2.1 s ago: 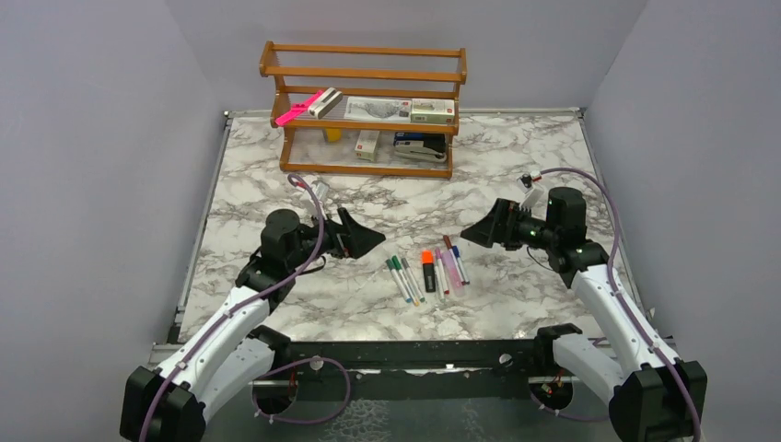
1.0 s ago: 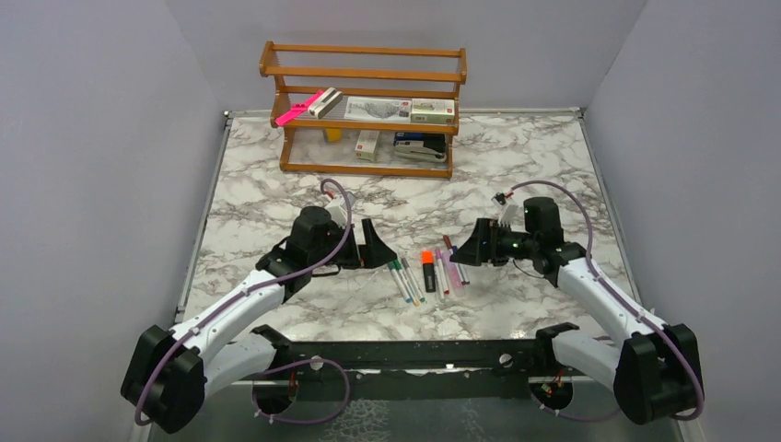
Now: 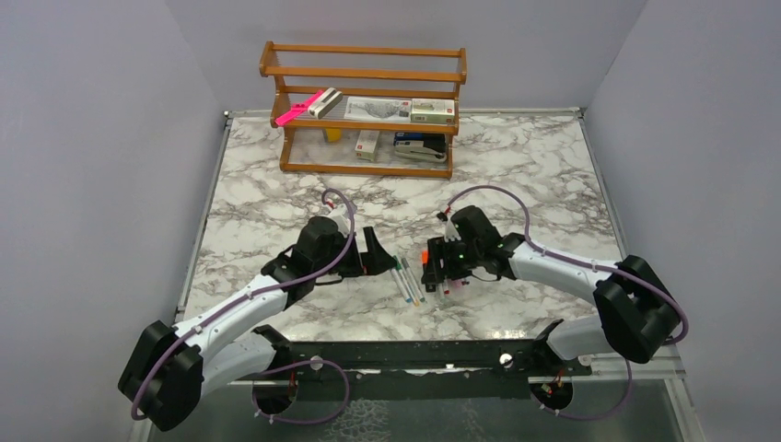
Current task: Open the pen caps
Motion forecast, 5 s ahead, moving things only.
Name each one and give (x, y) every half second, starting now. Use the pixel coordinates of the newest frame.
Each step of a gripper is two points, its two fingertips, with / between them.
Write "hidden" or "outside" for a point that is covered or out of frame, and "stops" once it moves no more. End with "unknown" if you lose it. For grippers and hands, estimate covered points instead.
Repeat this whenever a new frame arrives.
black highlighter with orange tip: (428, 275) (428, 275) (428, 275) (428, 275) (427, 274) (423, 273) (419, 271) (414, 273) (408, 275) (402, 277) (399, 276)
orange highlighter cap: (427, 256) hidden (425, 256) hidden hidden hidden (412, 253) (407, 254) (400, 257) (393, 259) (389, 256)
robot's left gripper: (370, 264)/(396, 262) (369, 265)/(395, 263) (369, 265)/(395, 263) (369, 266)/(395, 264) (369, 266)/(394, 264) (367, 269)/(393, 267) (367, 268)/(393, 266) (367, 270)/(393, 267) (384, 254)/(404, 253) (389, 241)/(403, 242) (392, 239)/(400, 238)
robot's right gripper: (422, 280)/(438, 277) (420, 278)/(433, 274) (424, 275)/(436, 272) (424, 275)/(436, 272) (424, 276)/(436, 272) (416, 273)/(428, 269) (417, 271)/(425, 269) (427, 271)/(430, 270) (411, 272)/(413, 270) (399, 273)/(401, 273) (396, 273)/(396, 272)

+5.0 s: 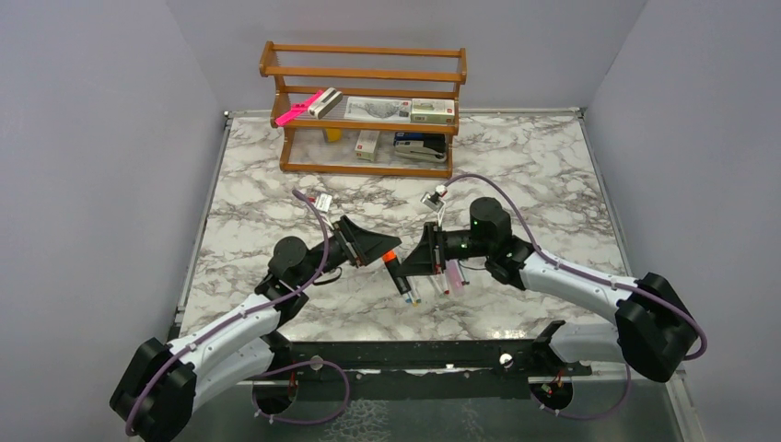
black highlighter with orange tip: (399, 276) (398, 273) (398, 272) (398, 270) (400, 272) (403, 275) (407, 275) (410, 271) (413, 267) (422, 248) (451, 211)
robot's left gripper: (392, 239)/(400, 238) (398, 238)/(399, 233) (400, 239)/(401, 236) (402, 240)/(402, 238) (405, 245)/(406, 244) (408, 246)/(409, 245) (413, 245)/(414, 244) (421, 245)/(422, 244) (414, 219)/(416, 218) (375, 205)/(378, 204) (354, 225)/(358, 223)
robot's right gripper: (396, 273)/(396, 272) (393, 269)/(393, 269) (392, 267)/(393, 267) (394, 264)/(395, 263) (395, 265)/(398, 263) (393, 265)/(396, 263) (398, 269)/(398, 269) (405, 270)/(405, 270) (415, 298)/(416, 297) (409, 246)/(412, 245) (439, 209)/(443, 209)

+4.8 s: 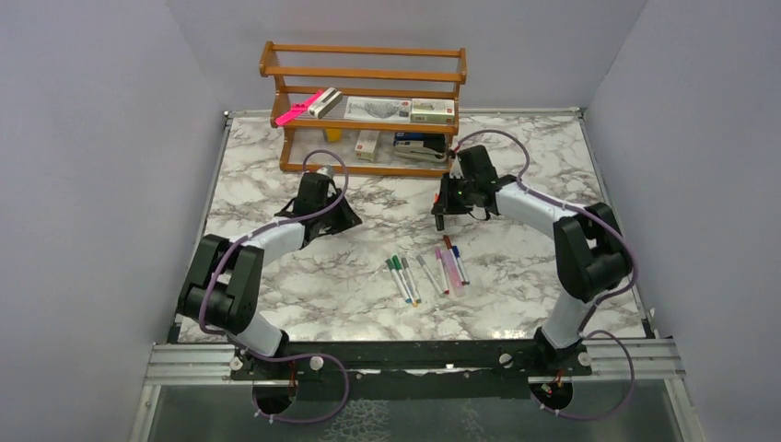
black highlighter with orange tip: (438, 214) (478, 206) (479, 208) (480, 209) hidden hidden (481, 210) stops
robot's left gripper: (356, 222)/(360, 220) (349, 226)/(354, 225) (346, 223)/(359, 219) (345, 213)/(360, 208) (350, 227)/(376, 215) (363, 240)/(389, 231) (356, 255)/(382, 247) (355, 257)/(381, 250) (354, 259)/(380, 251) (351, 262)/(377, 253) (360, 258)/(383, 245)
robot's right gripper: (434, 212)/(438, 212) (474, 203)/(478, 204) (474, 205)/(490, 205) (475, 192)/(495, 193) (446, 236)/(462, 235) (428, 271)/(439, 267) (422, 281)/(434, 277) (421, 278)/(432, 274) (427, 279)/(437, 275) (429, 279)/(434, 277) (414, 278)/(417, 276)

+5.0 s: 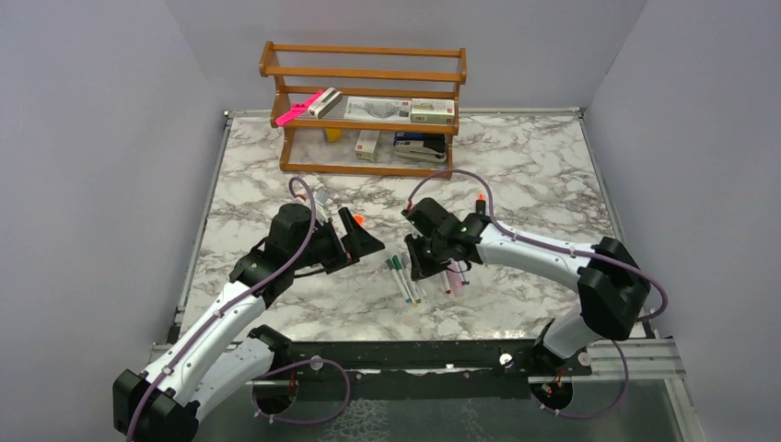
white pen with pale green end: (416, 276) (386, 267) (379, 268) (380, 269) (381, 272) (383, 275) (384, 278) (386, 281) (389, 284) (399, 289) (425, 295)
small grey pen cap: (406, 258) (378, 250) (371, 251) (371, 252) (374, 255) (375, 256) hidden hidden hidden hidden hidden
robot's left gripper: (361, 258)/(384, 245) (369, 246)/(388, 233) (371, 249)/(389, 235) (371, 248)/(387, 235) (369, 250)/(384, 239) (373, 251)/(380, 245) (381, 253)/(382, 252) (382, 255)/(383, 254) (384, 256)/(386, 255) (395, 256)/(397, 255) (373, 200)/(374, 199)
robot's right gripper: (413, 278)/(417, 276) (379, 263)/(382, 262) (375, 266)/(377, 265) (376, 269)/(378, 268) (378, 270)/(380, 270) (378, 271)/(380, 270) (380, 275)/(382, 274) (376, 275)/(385, 274) (378, 280)/(380, 279) (391, 282)/(393, 282) (415, 312)/(417, 312)

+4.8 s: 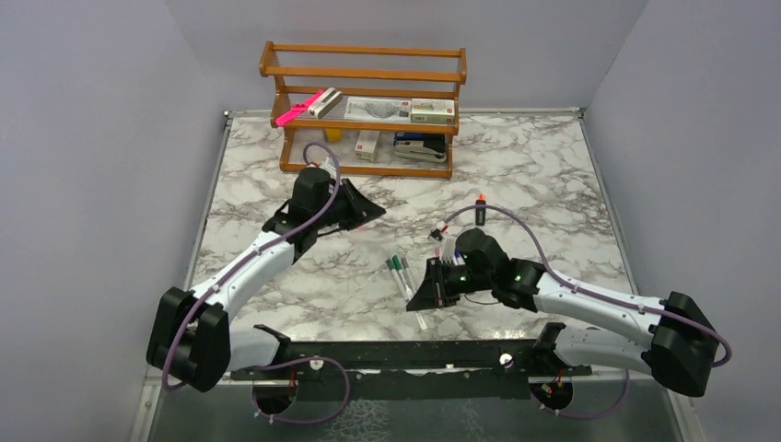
white pen with pale green end: (416, 310) (439, 271) (462, 226) (468, 219) (472, 213) (472, 211) hidden hidden hidden (472, 211) (472, 211)
robot's left gripper: (384, 214)/(385, 213) (360, 206)/(361, 205) (348, 223)/(350, 223) (345, 233)/(347, 232) (345, 231)/(346, 230) (345, 221)/(347, 221) (343, 222)/(350, 219) (338, 212)/(350, 208) (350, 223)/(379, 212) (363, 234)/(392, 226) (354, 250)/(382, 243)
robot's right gripper: (409, 305)/(411, 305) (412, 288)/(414, 287) (457, 228)/(460, 228) (470, 212)/(474, 212) (470, 209)/(481, 208) (470, 215)/(481, 215) (463, 230)/(474, 230) (460, 236)/(470, 235) (457, 253)/(466, 252) (436, 268)/(445, 265) (423, 281)/(433, 277)

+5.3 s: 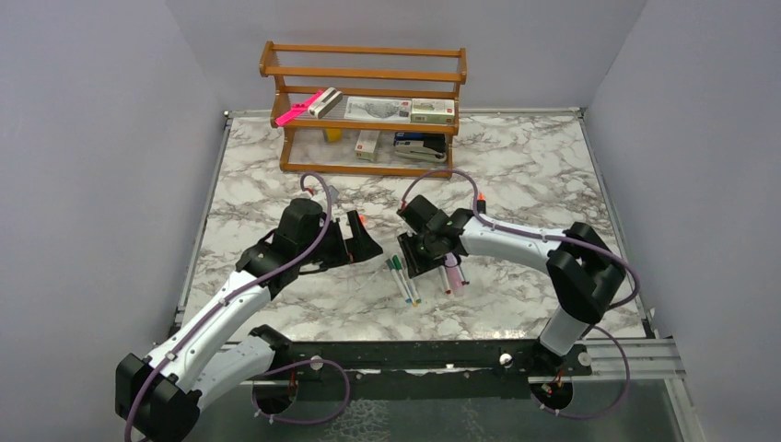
white pen with grey cap and green end: (412, 278) (414, 280) (415, 282) (410, 259) (409, 248) (410, 253) (410, 258) (406, 264) stops
robot's left gripper: (353, 256)/(382, 250) (354, 259)/(382, 254) (357, 258)/(385, 255) (367, 252)/(393, 246) (388, 241)/(410, 228) (395, 242)/(416, 229) (400, 242)/(420, 232) (379, 232)/(401, 219) (384, 238)/(404, 228) (396, 239)/(403, 235) (405, 238)/(407, 237)
robot's right gripper: (410, 276)/(420, 271) (412, 284)/(423, 279) (413, 284)/(417, 283) (419, 246)/(422, 245) (405, 245)/(408, 245) (406, 253)/(409, 252) (411, 257)/(414, 257) (407, 269)/(410, 268) (401, 264)/(403, 263) stops

